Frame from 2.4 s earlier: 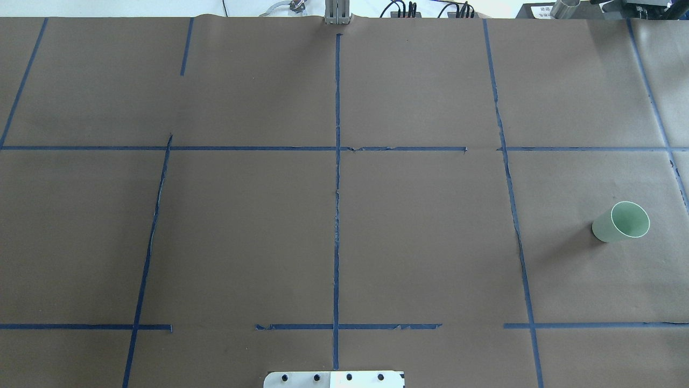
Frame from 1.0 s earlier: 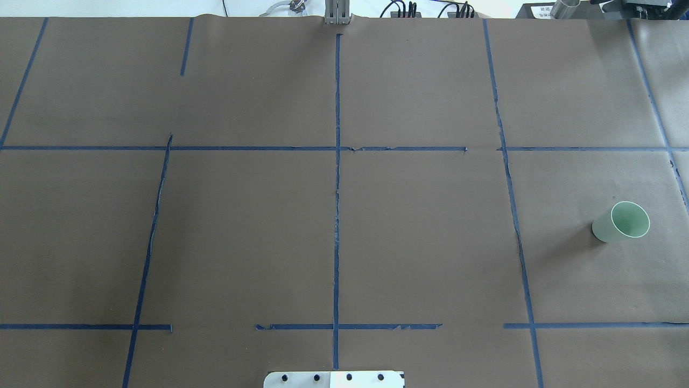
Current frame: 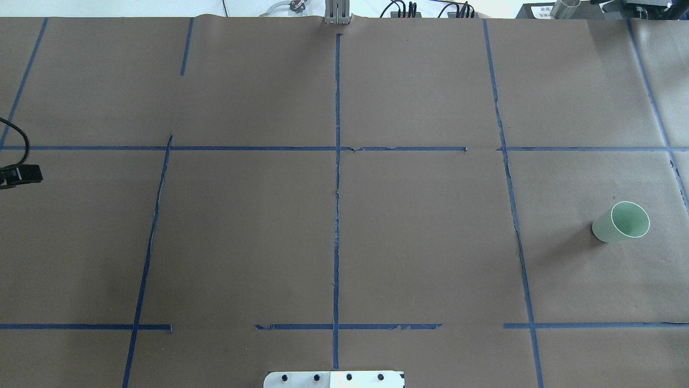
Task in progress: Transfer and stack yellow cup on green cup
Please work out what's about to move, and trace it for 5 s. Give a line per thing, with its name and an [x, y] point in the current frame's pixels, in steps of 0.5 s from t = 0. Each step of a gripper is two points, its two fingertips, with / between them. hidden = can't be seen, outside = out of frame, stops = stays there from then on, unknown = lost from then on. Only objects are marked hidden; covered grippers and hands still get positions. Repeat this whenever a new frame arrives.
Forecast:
robot's left gripper: outside/[31, 176] outside/[28, 205] outside outside outside outside outside outside outside outside outside

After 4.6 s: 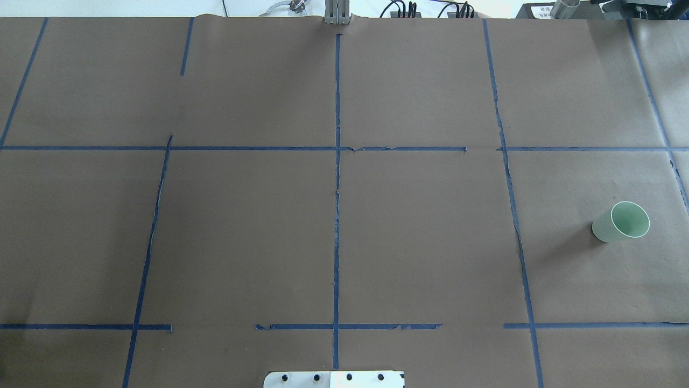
yellow cup: hidden hidden hidden hidden hidden hidden hidden hidden hidden [257, 37] [313, 65]
robot's left gripper: outside outside outside outside outside outside outside outside [182, 14]/[214, 21] [251, 43]/[285, 48] [303, 75]/[336, 77]
robot's right gripper: outside outside outside outside outside outside outside outside outside [657, 134]/outside [562, 97]/[607, 102]

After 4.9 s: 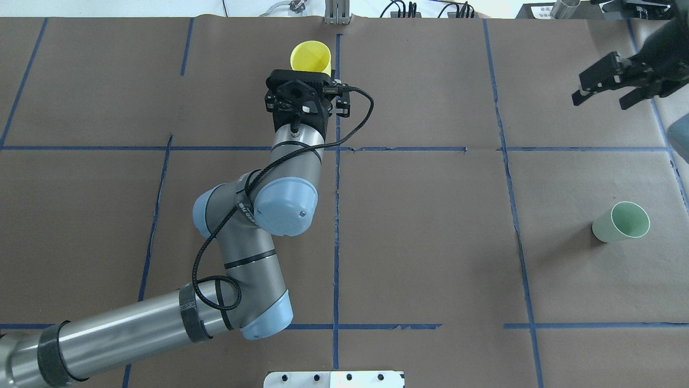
yellow cup: [311, 63] [325, 77] [338, 92] [348, 102] [347, 102] [346, 103] [346, 103] [346, 103] [346, 103] [344, 103] [345, 97]
robot's left gripper: [298, 71]/[331, 73] [327, 97]/[360, 99] [333, 106]/[365, 107] [333, 106]/[365, 107] [333, 107]/[365, 108] [332, 107]/[364, 109] [332, 108]/[364, 109] [332, 108]/[364, 110] [332, 108]/[364, 110] [331, 108]/[364, 110] [321, 112]/[366, 115]
robot's right gripper: [574, 102]/[619, 106] [481, 73]/[531, 82] [385, 59]/[436, 68] [343, 76]/[393, 81] [340, 92]/[385, 93] [346, 100]/[387, 100] [353, 107]/[381, 106] [354, 108]/[376, 108] [355, 108]/[374, 107] [364, 107]/[365, 107] [362, 99]/[363, 99]

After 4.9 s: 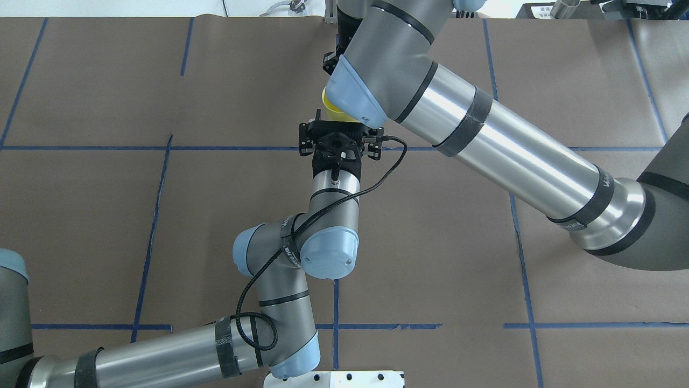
yellow cup: [342, 101] [362, 68] [381, 35] [447, 58] [542, 116] [614, 169] [658, 210] [656, 208] [651, 207] [641, 214] [632, 220]
robot's left gripper: [322, 112]/[366, 114] [313, 118]/[357, 121] [300, 112]/[343, 119] [258, 68]/[300, 76] [206, 63]/[249, 69] [161, 85]/[207, 86] [157, 89]/[204, 90] [159, 90]/[206, 91] [159, 89]/[206, 90] [160, 89]/[207, 90] [154, 97]/[200, 100]
robot's right gripper: [363, 102]/[364, 102] [358, 38]/[360, 38] [387, 9]/[388, 9] [457, 48]/[458, 48] [563, 108]/[564, 108] [651, 171]/[652, 171] [681, 205]/[683, 205] [676, 202]/[677, 202] [672, 202]/[673, 201] [660, 209]/[667, 207] [662, 210]/outside

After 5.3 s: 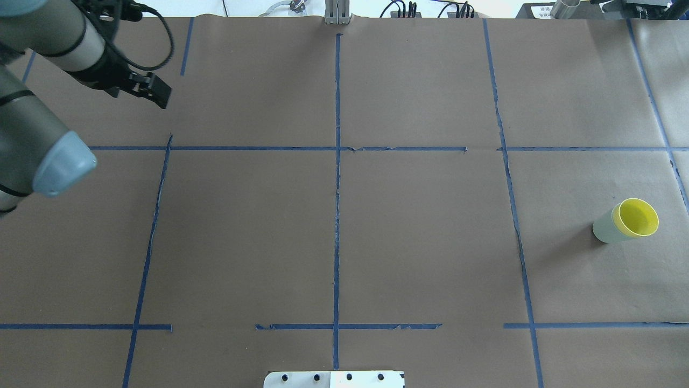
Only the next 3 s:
robot's left gripper: [119, 94]/[164, 104] [5, 88]/[45, 105] outside outside outside stops

